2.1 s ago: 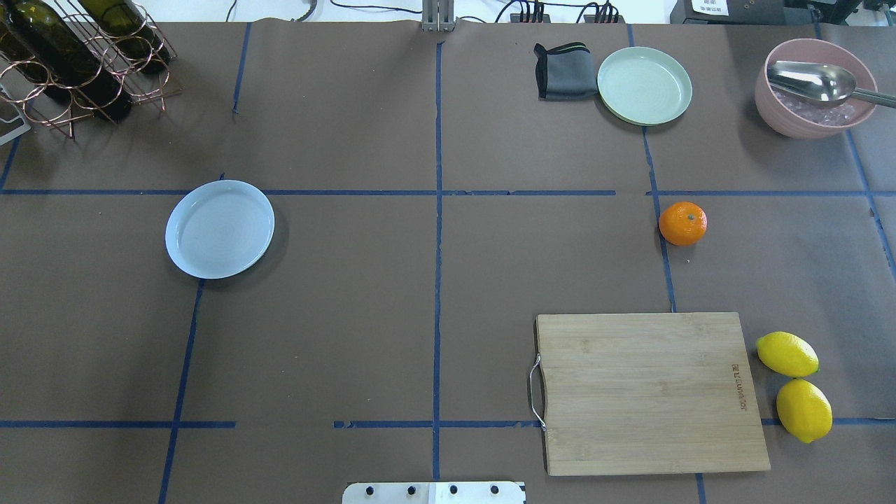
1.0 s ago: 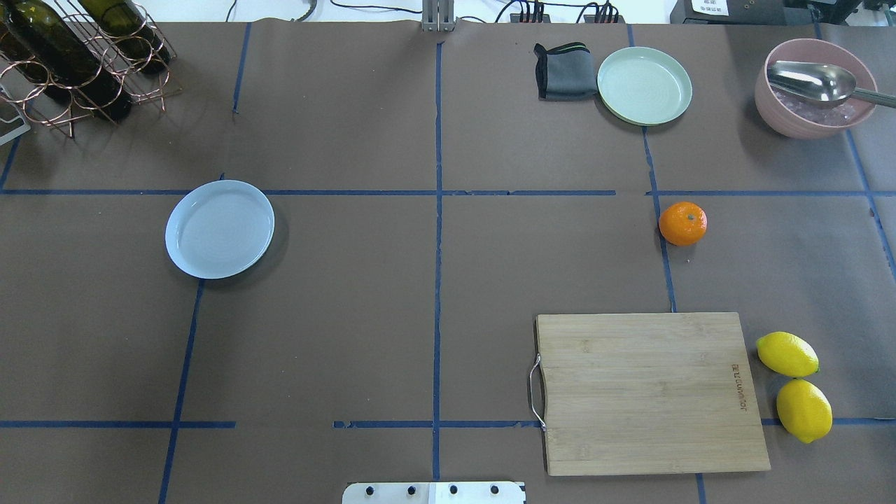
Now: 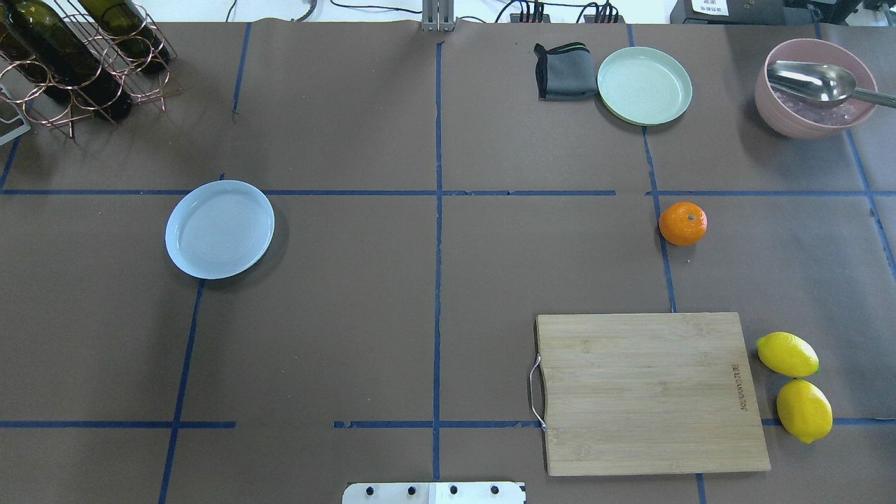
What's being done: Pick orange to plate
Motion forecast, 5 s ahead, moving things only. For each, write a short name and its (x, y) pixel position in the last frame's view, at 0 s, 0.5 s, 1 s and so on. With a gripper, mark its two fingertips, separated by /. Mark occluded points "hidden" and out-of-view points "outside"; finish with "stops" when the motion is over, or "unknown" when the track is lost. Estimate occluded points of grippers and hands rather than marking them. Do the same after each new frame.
light blue plate: (220, 230) (220, 230) (220, 230) (220, 230) (221, 229) (232, 227) (282, 213) (378, 193) (432, 218) (440, 232) (440, 236)
robot's left gripper: outside (42, 192)/(91, 195) (101, 217)/(149, 217) (137, 221)/(182, 219) (157, 224)/(188, 223) (181, 221)/(182, 221) (234, 204)/(235, 204) (334, 189)/(336, 189) (383, 214)/(384, 214) (391, 227)/(393, 227) (391, 230)/(395, 229)

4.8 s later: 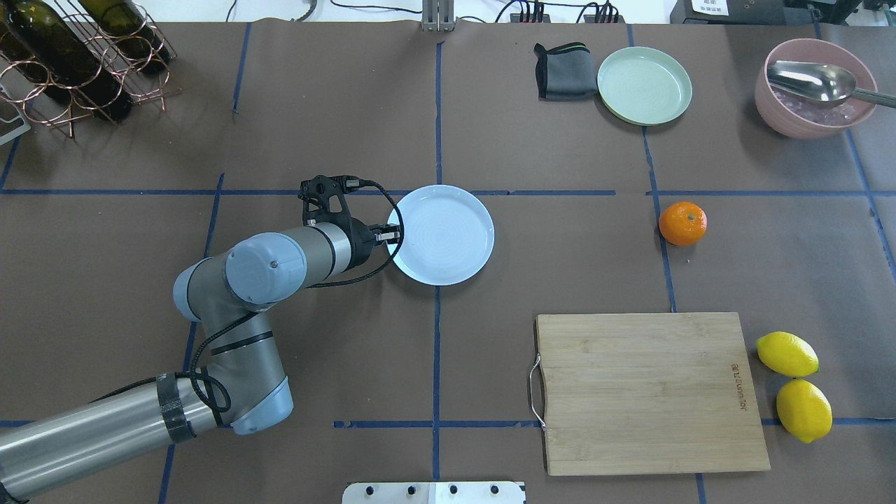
orange: (683, 223) (683, 223) (683, 223) (683, 223) (683, 223) (683, 223) (683, 223) (683, 223) (683, 223) (683, 223) (625, 210)
robot's left gripper: (391, 229)/(393, 228) (388, 231)/(397, 230) (344, 210)/(388, 210) (190, 132)/(239, 154) outside outside outside stops
robot's right gripper: outside outside outside outside outside (886, 183)/outside (766, 209)/(814, 194) (665, 215)/(712, 203) (661, 223)/(708, 211) (658, 232)/(705, 219) (651, 230)/(689, 219)

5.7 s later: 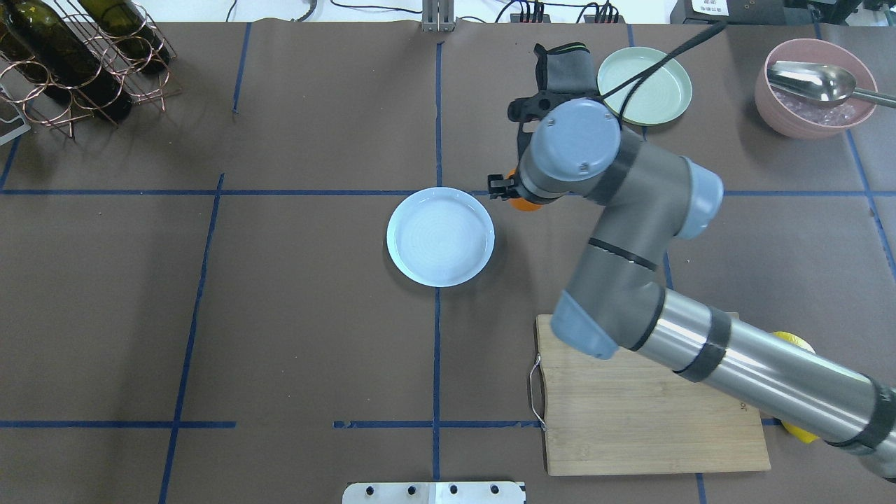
orange: (526, 189) (459, 203) hidden hidden (440, 231) stops
robot's right gripper: (506, 196)/(548, 192) (424, 221)/(465, 221) (421, 234)/(461, 233) (416, 236)/(461, 235) (430, 195)/(483, 191) (599, 127)/(653, 112) (812, 147)/(867, 134) outside outside outside outside

